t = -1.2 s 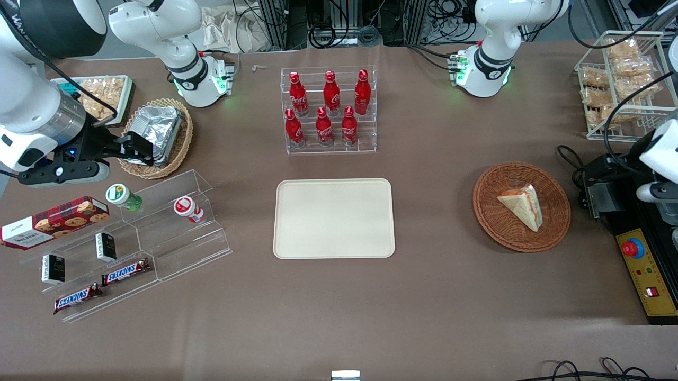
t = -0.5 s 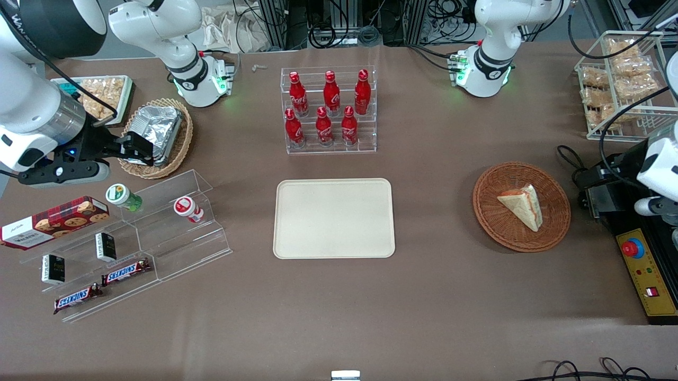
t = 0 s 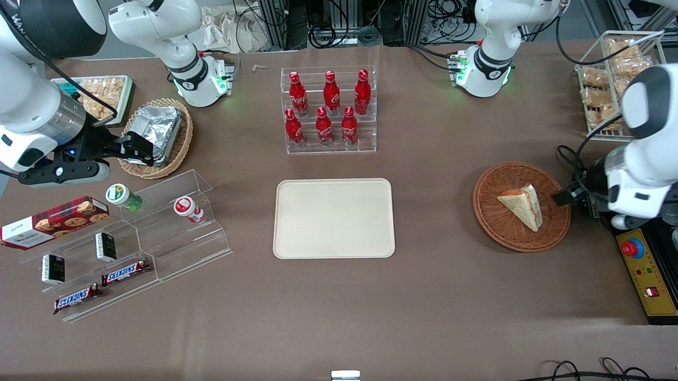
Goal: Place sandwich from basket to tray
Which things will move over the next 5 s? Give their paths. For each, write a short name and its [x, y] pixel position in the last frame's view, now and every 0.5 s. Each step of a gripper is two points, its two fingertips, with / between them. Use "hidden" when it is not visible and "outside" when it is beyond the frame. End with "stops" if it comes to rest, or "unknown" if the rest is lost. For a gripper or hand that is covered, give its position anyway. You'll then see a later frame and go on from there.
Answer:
triangular sandwich: [522, 206] [522, 206] [522, 206] [522, 206] [522, 206] [522, 206] [525, 207] [526, 210] [487, 210] [447, 210] [414, 211]
gripper: [556, 199]/[586, 181] [529, 209]/[553, 190] [522, 205]/[543, 187] [522, 207]/[543, 189] [517, 209]/[538, 191] [513, 210]/[534, 193] [519, 207]/[527, 200] [540, 205]/[545, 201] [537, 207]/[542, 204] [462, 198]/[468, 195] [409, 208]/[415, 206]

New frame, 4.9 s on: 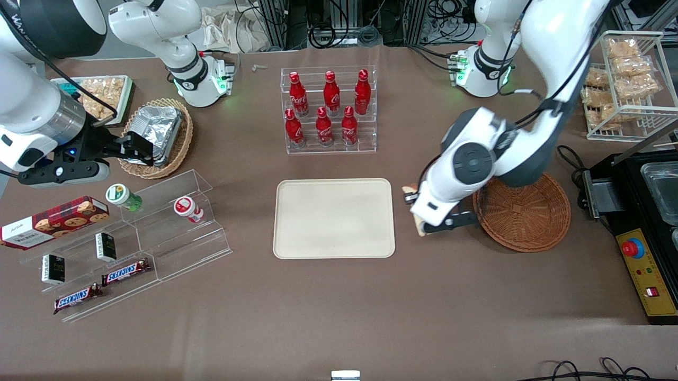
triangular sandwich: [417, 211] [403, 214] [389, 218] hidden hidden hidden [381, 216] stops
gripper: [418, 203]/[424, 201] [394, 214]/[400, 213] [382, 211]/[388, 210] [377, 210]/[384, 209] [368, 210]/[393, 207] [371, 221]/[400, 217] [409, 219]/[440, 207] [445, 219]/[477, 201] [477, 209]/[512, 193] [527, 189]/[565, 179] [554, 168]/[593, 163]

